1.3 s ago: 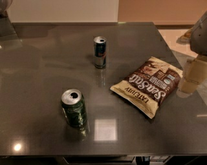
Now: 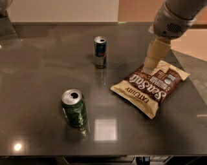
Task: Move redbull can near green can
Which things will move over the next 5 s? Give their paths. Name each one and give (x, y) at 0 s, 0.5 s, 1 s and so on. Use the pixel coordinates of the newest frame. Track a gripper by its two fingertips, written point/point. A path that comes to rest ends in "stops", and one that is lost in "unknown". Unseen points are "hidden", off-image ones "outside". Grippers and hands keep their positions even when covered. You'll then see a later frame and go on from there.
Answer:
slim blue and silver Red Bull can: (100, 52) (100, 52) (100, 52) (100, 52) (100, 52) (100, 52) (100, 52) (100, 52) (98, 55) (95, 65) (91, 74)
robot gripper: (147, 72)/(150, 30) (131, 64)/(139, 27) (117, 58)/(127, 25) (108, 55)/(118, 25) (101, 53)/(111, 26) (97, 54)/(106, 30) (97, 52)/(98, 42) (97, 51)/(98, 41) (96, 54)/(96, 44) (94, 65)/(93, 52) (93, 75)/(89, 61)

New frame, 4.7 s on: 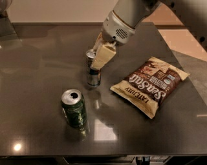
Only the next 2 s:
slim blue and silver Red Bull can: (93, 68) (91, 77) (91, 85) (91, 89) (91, 91)
robot gripper: (94, 68)/(92, 55) (93, 78)/(88, 64) (94, 87)/(86, 72) (95, 91)/(86, 75) (95, 93)/(85, 77)

